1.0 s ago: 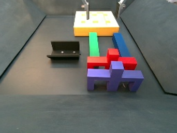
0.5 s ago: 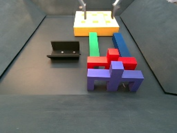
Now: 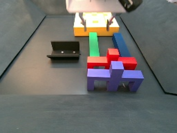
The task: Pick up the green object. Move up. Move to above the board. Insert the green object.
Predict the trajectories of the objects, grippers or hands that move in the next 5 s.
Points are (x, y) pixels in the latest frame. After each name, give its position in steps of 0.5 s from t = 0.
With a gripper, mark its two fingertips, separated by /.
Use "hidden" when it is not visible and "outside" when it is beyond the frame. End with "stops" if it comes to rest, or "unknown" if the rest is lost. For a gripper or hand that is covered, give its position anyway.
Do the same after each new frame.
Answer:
green rectangular bar: (94, 46) (94, 46) (94, 46) (95, 46) (97, 46) (99, 46) (100, 46) (99, 43) (102, 24) hidden hidden
gripper: (85, 30)/(106, 30) (85, 39)/(104, 39) (89, 45)/(107, 45) (90, 48)/(108, 47) (95, 48)/(103, 48) (94, 48)/(102, 48) (95, 48)/(104, 48) (94, 47)/(102, 47) (96, 27)/(105, 27) outside outside

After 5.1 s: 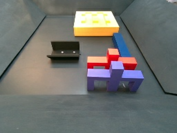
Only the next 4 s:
green rectangular bar: hidden hidden hidden hidden (105, 5) (103, 11) (102, 16) stops
gripper: outside outside outside outside (99, 4)/(106, 4) (97, 10)/(104, 11) (98, 16)/(104, 16) (98, 17)/(104, 17) (98, 17)/(104, 17)

